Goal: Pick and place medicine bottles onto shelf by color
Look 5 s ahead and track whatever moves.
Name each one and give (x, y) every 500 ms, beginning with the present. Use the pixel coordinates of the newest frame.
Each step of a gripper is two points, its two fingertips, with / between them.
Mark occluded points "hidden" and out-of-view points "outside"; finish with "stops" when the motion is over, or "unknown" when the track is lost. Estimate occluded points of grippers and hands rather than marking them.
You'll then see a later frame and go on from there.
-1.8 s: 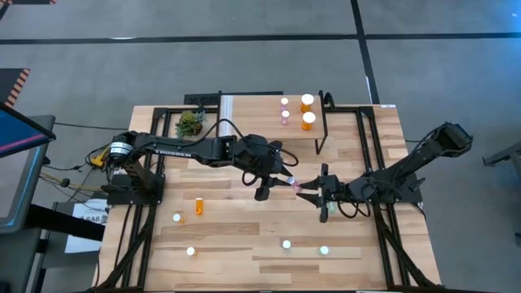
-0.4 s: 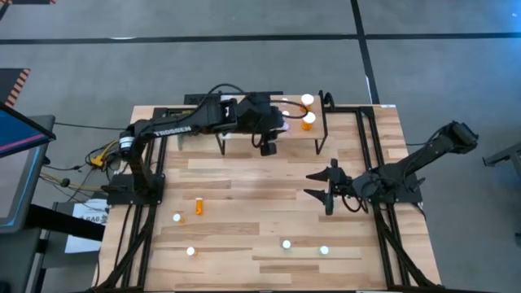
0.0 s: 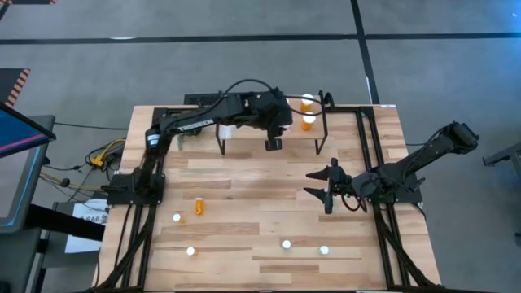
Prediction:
pink medicine bottle: (286, 127) (285, 128) (285, 129) (286, 129) (288, 128) (288, 140) (288, 158) (290, 171) (295, 177) (300, 182) (295, 181)
robot's left gripper: (285, 123)/(285, 129) (283, 123)/(283, 129) (282, 125)/(282, 130) (284, 122)/(285, 128) (283, 124)/(284, 129) (277, 124)/(278, 130) (279, 149)/(279, 154) (288, 167)/(287, 173) (294, 173)/(292, 179) (297, 178)/(295, 183) (288, 176)/(287, 182)
robot's right gripper: (303, 188)/(306, 175) (303, 188)/(306, 175) (303, 188)/(306, 175) (303, 188)/(306, 175) (303, 188)/(306, 175) (303, 188)/(306, 175) (304, 179)/(310, 166) (313, 181)/(316, 168) stops

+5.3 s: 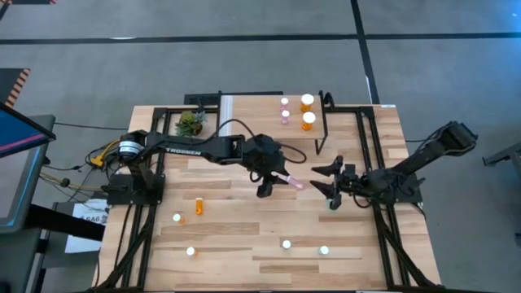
pink medicine bottle: (293, 181) (295, 182) (297, 182) (295, 178) (289, 159) (283, 130) (284, 126) (286, 129) (286, 127) (288, 150) (292, 170)
robot's left gripper: (289, 177)/(288, 183) (290, 176)/(289, 182) (294, 174)/(293, 180) (299, 175)/(298, 181) (283, 146)/(284, 152) (279, 121)/(281, 127) (283, 119)/(284, 125) (284, 123)/(285, 129) (281, 121)/(282, 127) (282, 147)/(281, 153) (288, 162)/(287, 168)

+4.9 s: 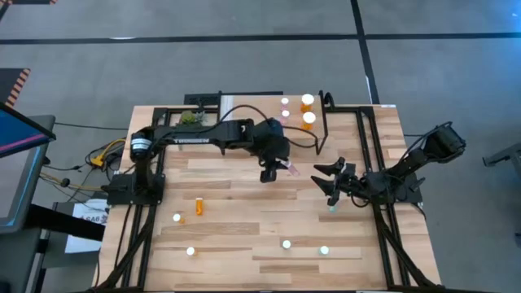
pink medicine bottle: (291, 168) (296, 180) (297, 180) (297, 177) (297, 175) (292, 164) (286, 150) (281, 135) (280, 120) (283, 122) (285, 126)
robot's left gripper: (287, 162)/(287, 167) (291, 173)/(290, 178) (294, 173)/(293, 179) (292, 170)/(292, 176) (296, 169)/(295, 175) (300, 174)/(299, 180) (288, 159)/(287, 165) (279, 127)/(280, 133) (278, 115)/(279, 120) (284, 117)/(286, 123) (285, 121)/(286, 127)
robot's right gripper: (311, 175)/(314, 165) (309, 175)/(311, 165) (303, 178)/(307, 167) (303, 178)/(307, 167) (303, 179)/(306, 168) (299, 177)/(303, 166) stops

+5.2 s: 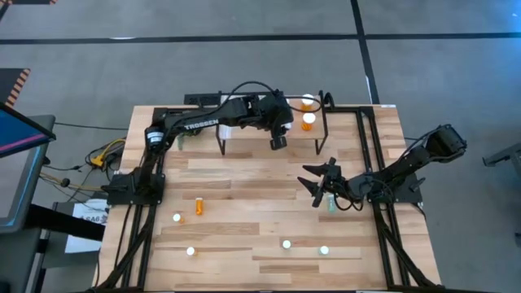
robot's left gripper: (285, 123)/(286, 129) (285, 122)/(286, 128) (282, 123)/(284, 130) (282, 120)/(284, 129) (280, 112)/(283, 121) (281, 135)/(281, 145) (252, 152)/(251, 163) (241, 167)/(240, 177) (242, 169)/(241, 179) (241, 162)/(241, 172) (242, 162)/(242, 172)
robot's right gripper: (297, 176)/(303, 166) (297, 177)/(303, 166) (297, 177)/(303, 166) (297, 177)/(302, 166) (297, 177)/(302, 166) (298, 182)/(302, 171) (293, 183)/(297, 171) (282, 192)/(286, 178) (295, 207)/(301, 196) (321, 211)/(331, 205) (327, 207)/(339, 203)

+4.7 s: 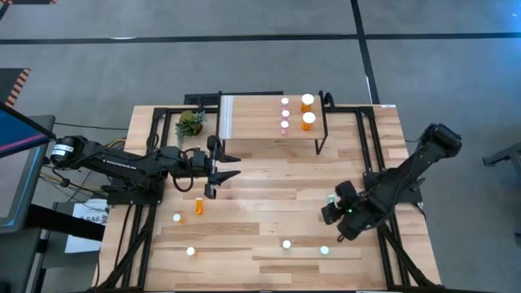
green medicine bottle: (331, 203) (331, 203) (331, 203) (331, 203) (324, 203) (307, 200) (280, 191) (278, 188) (278, 187) stops
robot's left gripper: (241, 160)/(241, 171) (242, 163)/(242, 173) (242, 162)/(242, 172) (242, 162)/(242, 172) (242, 162)/(242, 172) (245, 164)/(245, 173) (264, 175)/(262, 185) (274, 171)/(272, 186) (274, 174)/(272, 189) (275, 169)/(274, 184) (275, 172)/(274, 184)
robot's right gripper: (327, 207)/(338, 203) (326, 209)/(337, 204) (328, 207)/(337, 204) (329, 207)/(338, 204) (328, 208)/(333, 206) (306, 205)/(310, 202) (278, 197)/(280, 191) (277, 193)/(278, 187) (276, 193)/(277, 186) stops

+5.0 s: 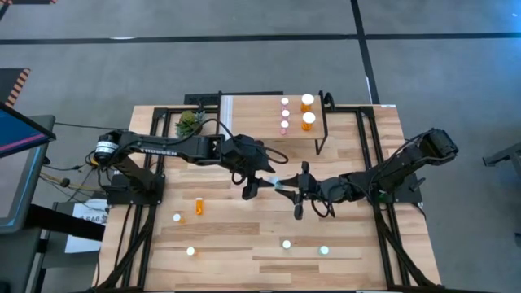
green medicine bottle: (277, 184) (277, 183) (274, 181) (269, 156) (264, 127) (258, 98) (259, 100) stops
robot's left gripper: (275, 172)/(274, 184) (275, 175)/(274, 182) (273, 175)/(273, 181) (261, 143)/(262, 149) (253, 103)/(256, 109) (257, 94)/(260, 100) (258, 97)/(260, 102) (258, 98)/(261, 103) (257, 100)/(259, 105) (256, 102)/(260, 110) (243, 93)/(247, 103)

